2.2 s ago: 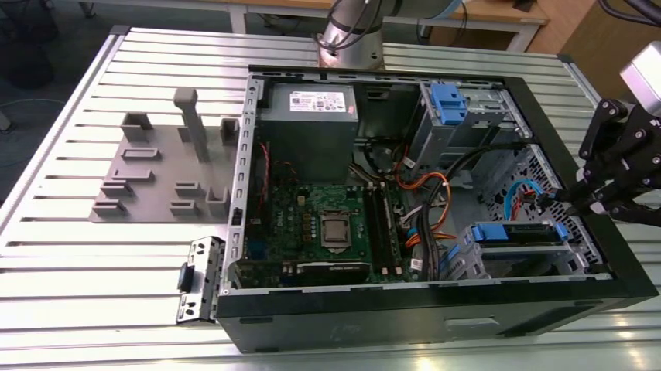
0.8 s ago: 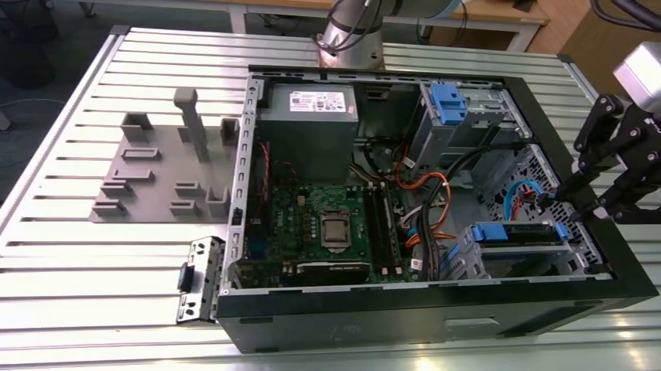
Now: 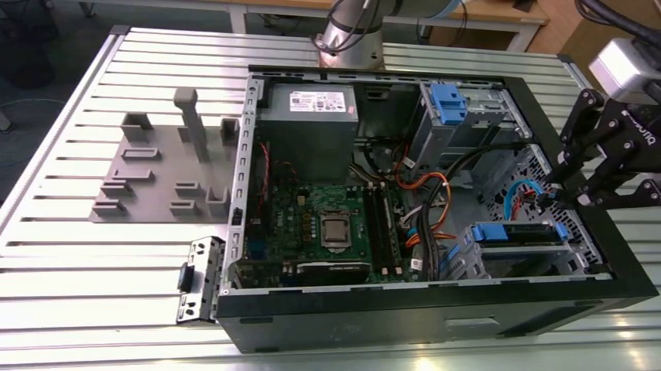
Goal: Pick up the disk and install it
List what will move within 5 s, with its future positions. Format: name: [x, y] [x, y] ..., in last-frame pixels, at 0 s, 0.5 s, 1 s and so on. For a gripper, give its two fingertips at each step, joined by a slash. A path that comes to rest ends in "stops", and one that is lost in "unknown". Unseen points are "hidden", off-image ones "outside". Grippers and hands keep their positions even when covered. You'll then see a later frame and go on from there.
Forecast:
gripper: [554, 181]/[565, 205] [553, 181]/[565, 204] [555, 181]/[566, 204] [557, 182]/[569, 204] [558, 182]/[569, 205] [558, 183]/[569, 204] [561, 189]/[565, 198] stops

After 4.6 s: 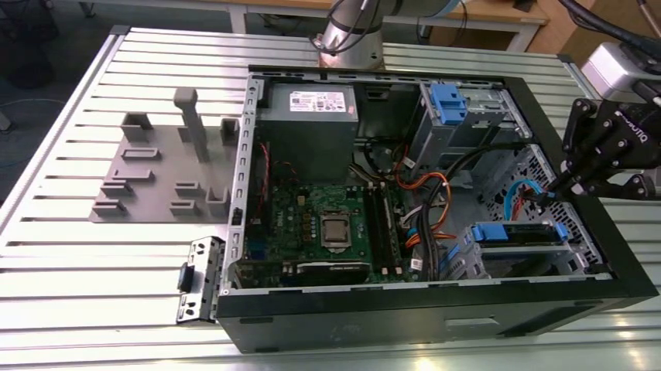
power cable with black connector: [523, 199] [524, 200] [525, 201] [526, 203] [527, 204] [528, 205] [530, 208] [531, 211] stops
gripper: [558, 190]/[560, 195] [559, 193]/[562, 198] [562, 199]/[564, 204] [563, 201]/[565, 206] [563, 201]/[565, 206] [562, 204]/[565, 209] [560, 214]/[563, 220] [555, 217]/[558, 223] [552, 218]/[555, 223] [549, 219]/[552, 224] [547, 219]/[549, 225]

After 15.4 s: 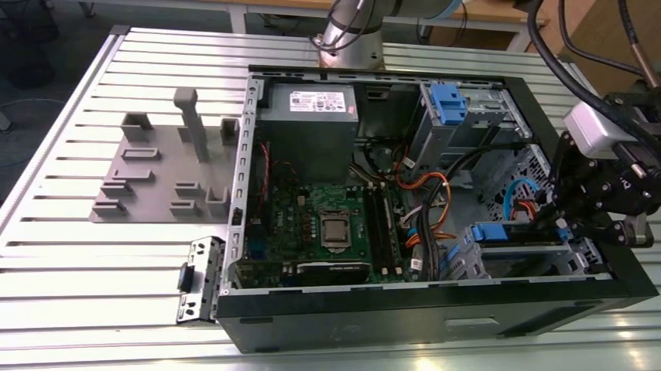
gripper: [544, 219]/[546, 224] [543, 220]/[545, 226] [542, 222]/[544, 227] [542, 223]/[544, 228] [541, 223]/[544, 228] [540, 220]/[545, 231] [550, 213]/[555, 224] [557, 216]/[558, 217] [562, 214]/[562, 215] [569, 212]/[569, 212] [571, 211]/[571, 211]

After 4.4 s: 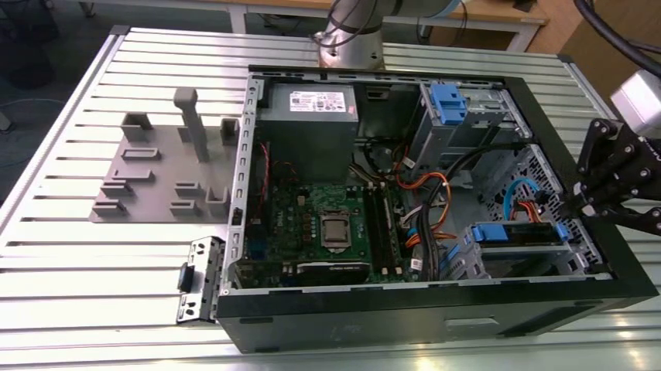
gripper: [567, 212]/[568, 213] [571, 211]/[571, 211] [571, 211]/[571, 211] [571, 211]/[571, 211] [570, 208]/[573, 214] [567, 201]/[576, 221] [565, 196]/[576, 221] [558, 191]/[570, 215] [552, 188]/[563, 212] [546, 185]/[557, 209] [543, 185]/[554, 210]

